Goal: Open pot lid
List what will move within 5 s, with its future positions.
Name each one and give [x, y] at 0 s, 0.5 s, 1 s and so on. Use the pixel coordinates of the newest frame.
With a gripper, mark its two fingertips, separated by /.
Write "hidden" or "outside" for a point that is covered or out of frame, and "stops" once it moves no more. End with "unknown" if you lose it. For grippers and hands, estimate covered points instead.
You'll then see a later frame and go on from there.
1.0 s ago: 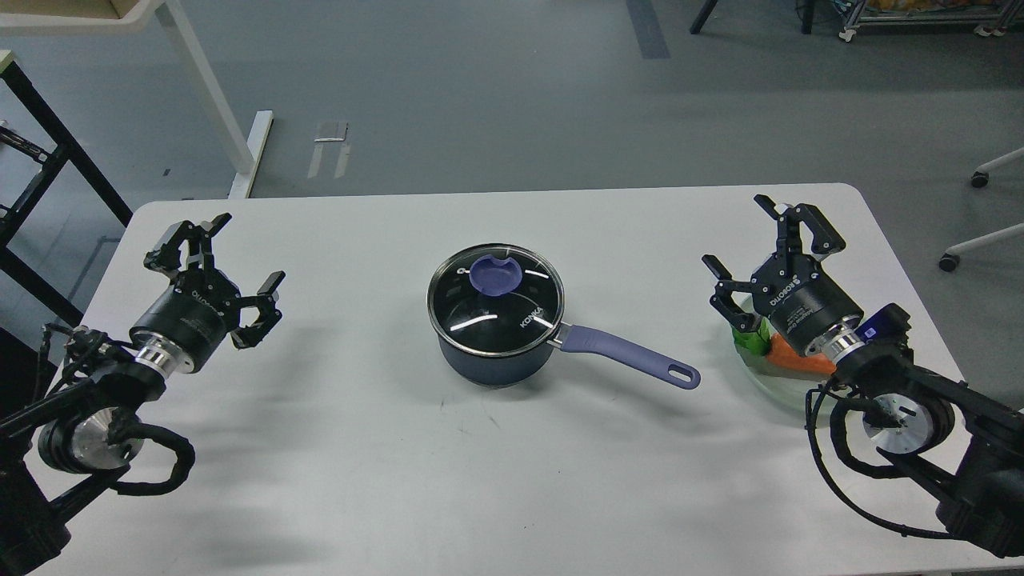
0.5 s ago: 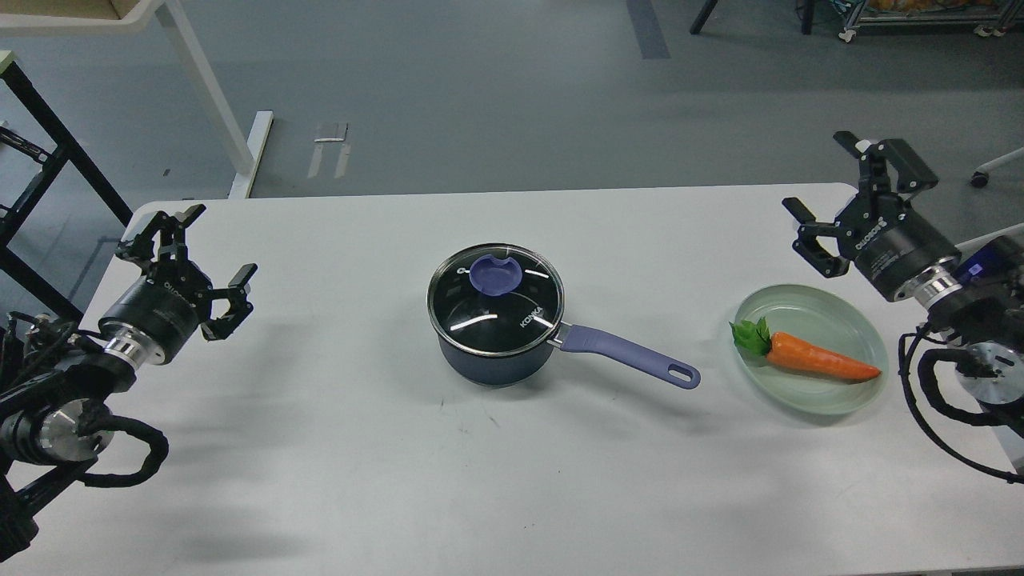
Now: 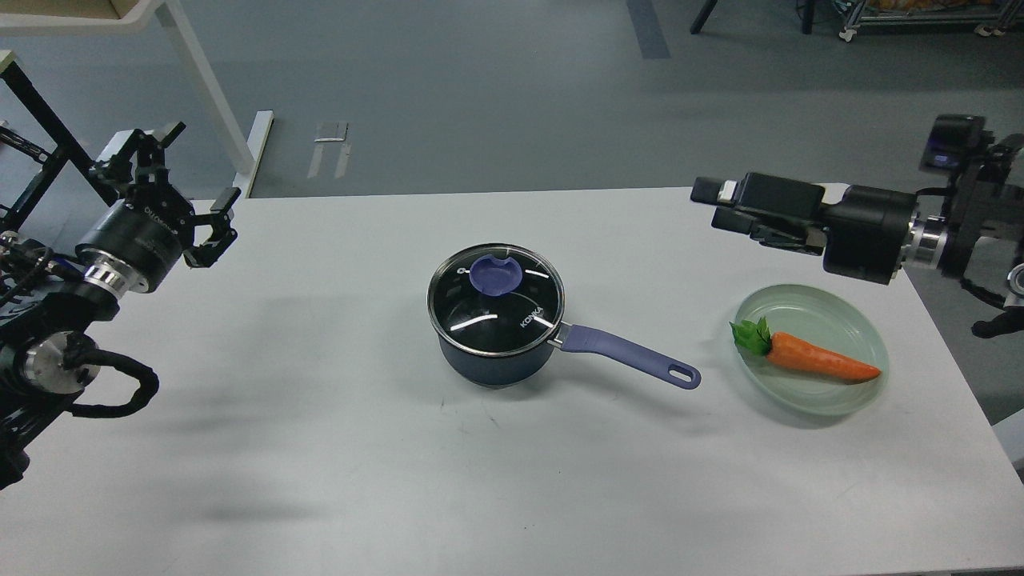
glass pot lid with purple knob: [496, 299] [496, 299] [496, 299] [497, 299] [498, 299] [499, 299] [501, 299] [502, 299] [503, 299] [495, 294] [397, 252]
robot's left gripper: [175, 126]/[228, 186] [197, 106]/[251, 169] [205, 99]/[260, 162] [217, 103]/[271, 167] [285, 114]/[312, 175] [514, 240]/[477, 196] [542, 286]/[511, 230] [539, 292]/[508, 239] [535, 297]/[506, 250] [534, 288]/[517, 259] [441, 231]/[420, 203]
robot's right gripper: [692, 195]/[714, 218] [620, 362]/[647, 315] [625, 371]/[646, 335] [628, 367]/[638, 349] [629, 368]/[638, 353] stops

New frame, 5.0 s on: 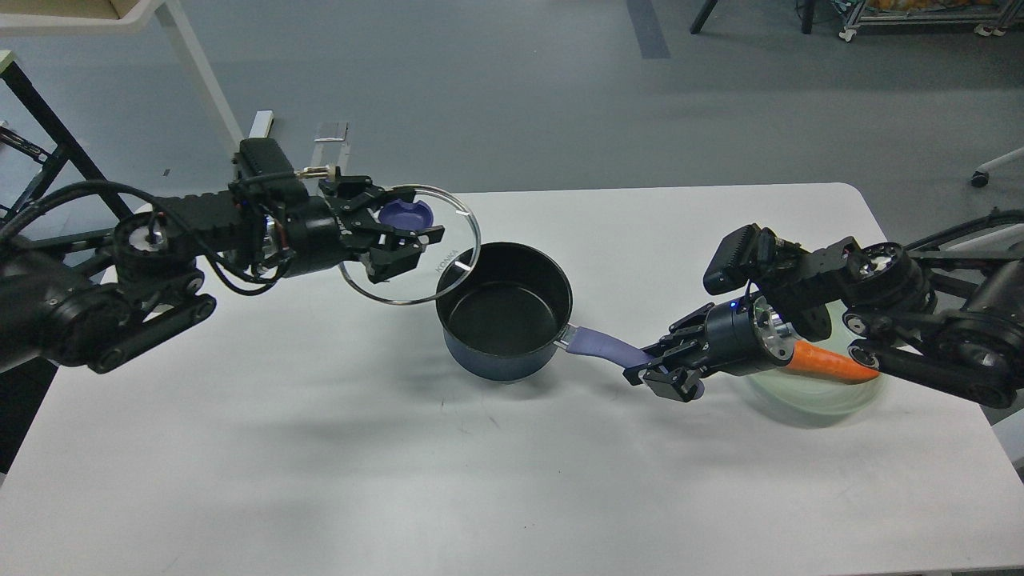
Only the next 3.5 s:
glass pot lid with purple knob: [410, 245] [274, 324] [256, 368] [258, 379] stops
robot's left gripper: [461, 236]/[440, 209] [298, 302]/[273, 279] [280, 349]/[251, 326] [280, 367]/[237, 335] [266, 258]/[217, 248] [251, 203]/[208, 213] [196, 129]/[209, 189] [251, 137]/[285, 196]
robot's right gripper: [632, 374]/[641, 358] [632, 376]/[641, 360] [633, 378]/[643, 362] [633, 378]/[642, 362] [631, 379]/[643, 359] [645, 372]/[673, 326] [719, 143]/[744, 169] [808, 120]/[776, 188]

